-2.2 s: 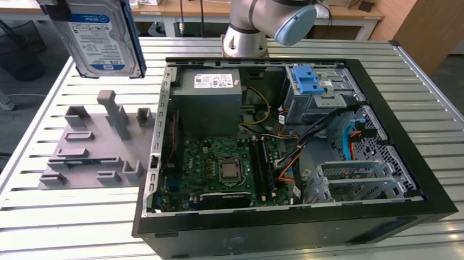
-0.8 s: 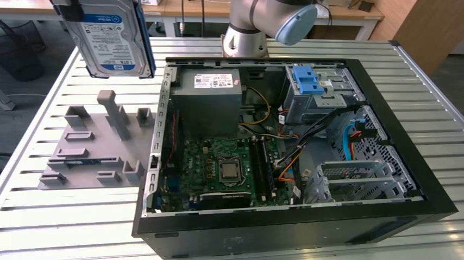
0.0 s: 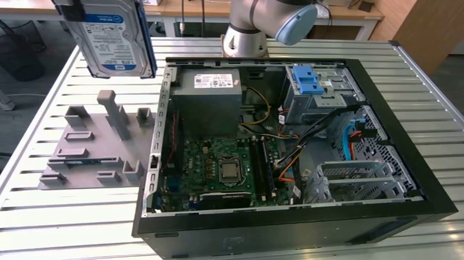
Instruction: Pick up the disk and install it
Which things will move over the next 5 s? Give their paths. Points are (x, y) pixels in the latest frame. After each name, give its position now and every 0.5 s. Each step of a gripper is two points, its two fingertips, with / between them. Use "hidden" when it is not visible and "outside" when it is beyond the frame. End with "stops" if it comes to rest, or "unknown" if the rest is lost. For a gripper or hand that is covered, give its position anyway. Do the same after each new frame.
hard disk in blue caddy: (112, 35) (114, 35) (115, 35) (116, 35) (117, 35) (118, 35) (119, 35) (120, 35) (121, 35) stops
black two-finger gripper: (75, 19)/(80, 14) (77, 19)/(82, 14) (78, 19)/(83, 14) (79, 19)/(84, 14) (80, 19)/(86, 14) (81, 19)/(87, 14) (82, 20)/(87, 14) (83, 20)/(88, 14) (85, 20)/(90, 14) stops

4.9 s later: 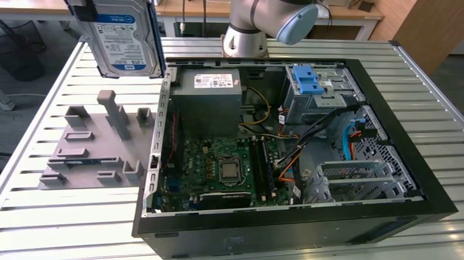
hard disk in blue caddy: (123, 35) (126, 35) (128, 36) (129, 38) (131, 40) (132, 42) (137, 43) (147, 43) (157, 44) (159, 47) (158, 54)
black two-finger gripper: (88, 20)/(93, 14) (90, 20)/(95, 15) (92, 21)/(96, 16) (94, 23)/(98, 18) (95, 25)/(100, 19) (97, 27)/(101, 21) (103, 29)/(107, 23) (115, 29)/(119, 24) (128, 30)/(131, 25) (129, 34)/(132, 28) (128, 41)/(131, 35)

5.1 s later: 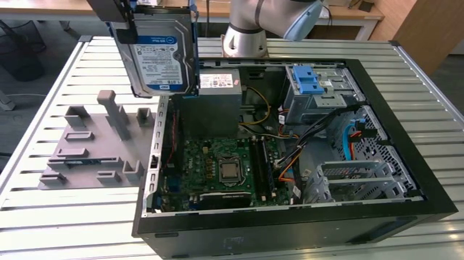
hard disk in blue caddy: (158, 55) (163, 56) (170, 57) (183, 57) (195, 58) (210, 58) (225, 58) (239, 58) (251, 58) (257, 61) (258, 65)
black two-finger gripper: (128, 42)/(131, 36) (133, 44)/(136, 37) (141, 45)/(144, 38) (154, 45)/(157, 39) (167, 45)/(170, 39) (184, 46)/(186, 39) (201, 46)/(202, 40) (217, 46)/(217, 40) (231, 47)/(231, 40) (237, 50)/(237, 43) (238, 54)/(238, 47)

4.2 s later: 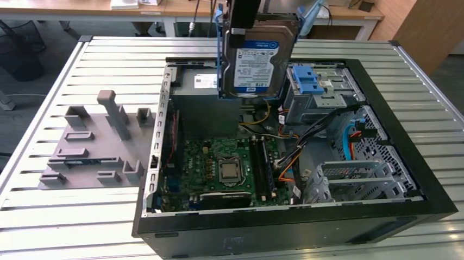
hard disk in blue caddy: (256, 58) (257, 63) (259, 67) (260, 70) (264, 71) (267, 71) (267, 71) (267, 71) (267, 73) stops
black two-finger gripper: (236, 47)/(236, 40) (238, 51)/(238, 45) (239, 56)/(239, 49) (241, 59)/(241, 52) (245, 60)/(245, 53) (248, 60)/(247, 53) (248, 60)/(247, 53) (248, 61)/(247, 54) (248, 63)/(247, 56) stops

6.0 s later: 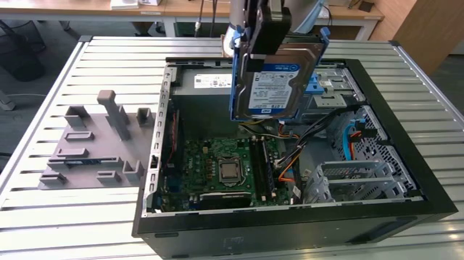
hard disk in blue caddy: (274, 80) (280, 81) (284, 85) (286, 90) (288, 95) (290, 101) (293, 104) (298, 104) (303, 105) (309, 107) (315, 110)
black two-finger gripper: (254, 71)/(253, 64) (262, 72)/(260, 65) (266, 75)/(264, 68) (267, 82)/(266, 74) (269, 88)/(267, 80) (270, 94)/(268, 86) (274, 97)/(272, 88) (279, 98)/(277, 89) (285, 99)/(283, 90) (291, 101)/(289, 92) (298, 104)/(295, 95)

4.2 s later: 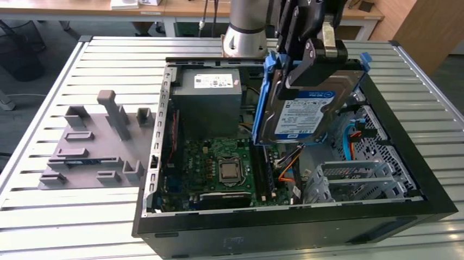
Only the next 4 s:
hard disk in blue caddy: (305, 105) (312, 108) (318, 112) (324, 115) (330, 117) (337, 119) (343, 121) (350, 123) (356, 125)
black two-finger gripper: (287, 99)/(285, 90) (294, 102)/(291, 94) (300, 106)/(298, 97) (307, 109)/(304, 100) (314, 112)/(310, 103) (322, 115)/(318, 105) (329, 117)/(325, 107) (337, 119)/(332, 109) (344, 121)/(339, 111)

